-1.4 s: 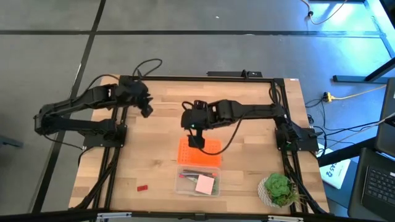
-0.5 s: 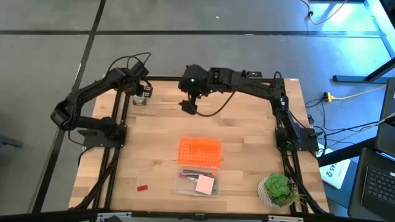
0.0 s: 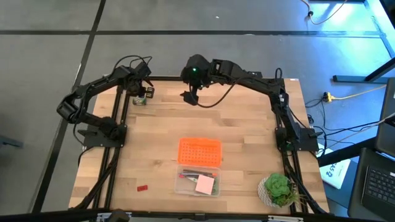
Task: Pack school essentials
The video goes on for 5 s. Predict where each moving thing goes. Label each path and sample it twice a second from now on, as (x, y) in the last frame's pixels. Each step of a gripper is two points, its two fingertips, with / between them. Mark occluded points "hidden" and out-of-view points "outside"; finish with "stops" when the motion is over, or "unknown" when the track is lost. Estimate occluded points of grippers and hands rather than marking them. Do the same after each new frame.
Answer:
yellow and green crayon box: (139, 99) (139, 99) (139, 99) (139, 99) (140, 99) (141, 99) (145, 102) (147, 103) (147, 102) (150, 99) (151, 99)
robot's left gripper: (137, 96)/(141, 97) (139, 98)/(143, 98) (139, 98)/(143, 98) (136, 95)/(146, 97) (136, 95)/(150, 96) (135, 98)/(149, 99) (143, 102)/(156, 104) (139, 96)/(153, 99) (138, 99)/(152, 102) (142, 101)/(155, 105) (145, 99)/(158, 103)

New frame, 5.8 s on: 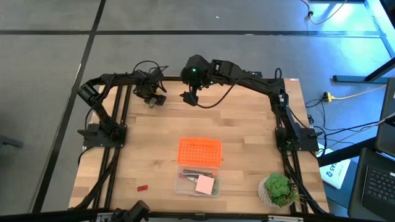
yellow and green crayon box: (151, 99) (151, 99) (151, 96) (153, 94) (156, 96) (168, 123) (180, 150) (186, 169) (189, 179) stops
robot's left gripper: (147, 99)/(158, 104) (149, 101)/(155, 104) (152, 100)/(154, 102) (152, 95)/(154, 97) (155, 104)/(156, 107) (169, 125)/(169, 128) (177, 157)/(176, 160) (184, 174)/(182, 178) (187, 185)/(185, 189) stops
robot's right gripper: (180, 95)/(185, 79) (180, 95)/(185, 79) (180, 95)/(185, 79) (180, 95)/(184, 79) (183, 111)/(183, 94) (202, 137)/(196, 117) (209, 149)/(202, 129) (214, 158)/(205, 139) (216, 164)/(207, 144) stops

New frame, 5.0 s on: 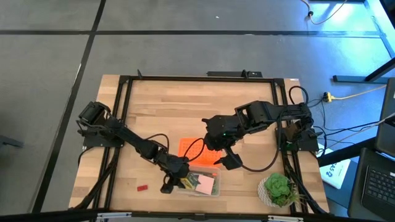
robot's left gripper: (187, 184)/(185, 188) (188, 182)/(186, 186) (187, 183)/(185, 187) (188, 184)/(185, 189) (189, 181)/(186, 188) (192, 176)/(189, 183) (189, 170)/(187, 178) (161, 162)/(161, 170) (148, 169)/(148, 177) (144, 180)/(142, 189) (145, 185)/(144, 193)
robot's right gripper: (214, 164)/(206, 144) (214, 164)/(206, 144) (214, 164)/(206, 144) (213, 164)/(205, 144) (213, 164)/(205, 144) (211, 165)/(202, 145) (211, 165)/(202, 145) (209, 165)/(200, 145) (209, 165)/(200, 145) (208, 165)/(199, 145) (206, 165)/(197, 145)

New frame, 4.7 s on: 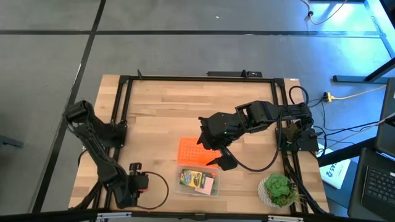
small red eraser: (143, 188) hidden hidden hidden hidden (162, 174) (176, 175) (183, 185) (183, 187) (185, 187) (190, 189)
robot's left gripper: (144, 183)/(143, 191) (145, 184)/(144, 192) (144, 184)/(144, 192) (145, 186)/(145, 189) (147, 186)/(147, 189) (167, 172)/(166, 175) (181, 173)/(181, 176) (187, 186)/(186, 189) stops

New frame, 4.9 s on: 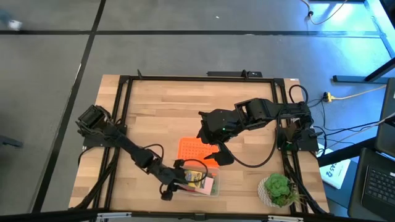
robot's left gripper: (187, 185)/(186, 190) (178, 166)/(177, 172) (178, 168)/(177, 173) (178, 171)/(177, 176) stops
robot's right gripper: (204, 159)/(198, 138) (212, 157)/(205, 137) (209, 150)/(204, 130) (212, 152)/(210, 134) (219, 154)/(222, 138) (222, 148)/(227, 133) (230, 141)/(236, 127) (221, 146)/(226, 132) (216, 147)/(221, 133) (214, 148)/(218, 134) (212, 150)/(214, 136)

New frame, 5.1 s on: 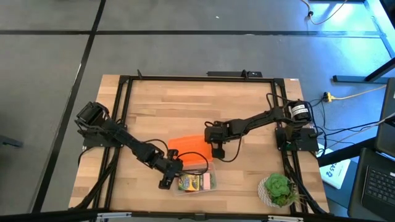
yellow and green crayon box: (191, 182) (188, 181) (188, 183) (187, 185) (186, 186) (184, 186) (182, 188) stops
small red eraser: (189, 191) (185, 189) (180, 190) (177, 192) (176, 193) (175, 195) stops
clear pencil box with orange lid: (192, 164) (189, 165) (187, 167) (185, 169) (183, 170) (181, 170) (179, 170) stops
pink sticky note pad: (202, 181) (200, 181) (196, 183) (193, 185) (191, 186) (190, 186) (189, 186) stops
robot's left gripper: (178, 171)/(177, 176) (178, 171)/(177, 176) (179, 171)/(178, 176) (177, 170)/(176, 175) (174, 170)/(173, 175) (169, 162)/(168, 167) (151, 148)/(152, 153) (160, 172)/(160, 177) (162, 180)/(162, 185) (162, 179)/(162, 184) (163, 175)/(162, 180)
robot's right gripper: (212, 151)/(213, 136) (208, 153)/(207, 138) (207, 155)/(204, 139) (206, 156)/(204, 140) (204, 156)/(201, 140) (202, 155)/(199, 139) (202, 155)/(199, 139) (203, 150)/(204, 134) (202, 146)/(203, 131) (198, 148)/(200, 133) (195, 148)/(196, 133)

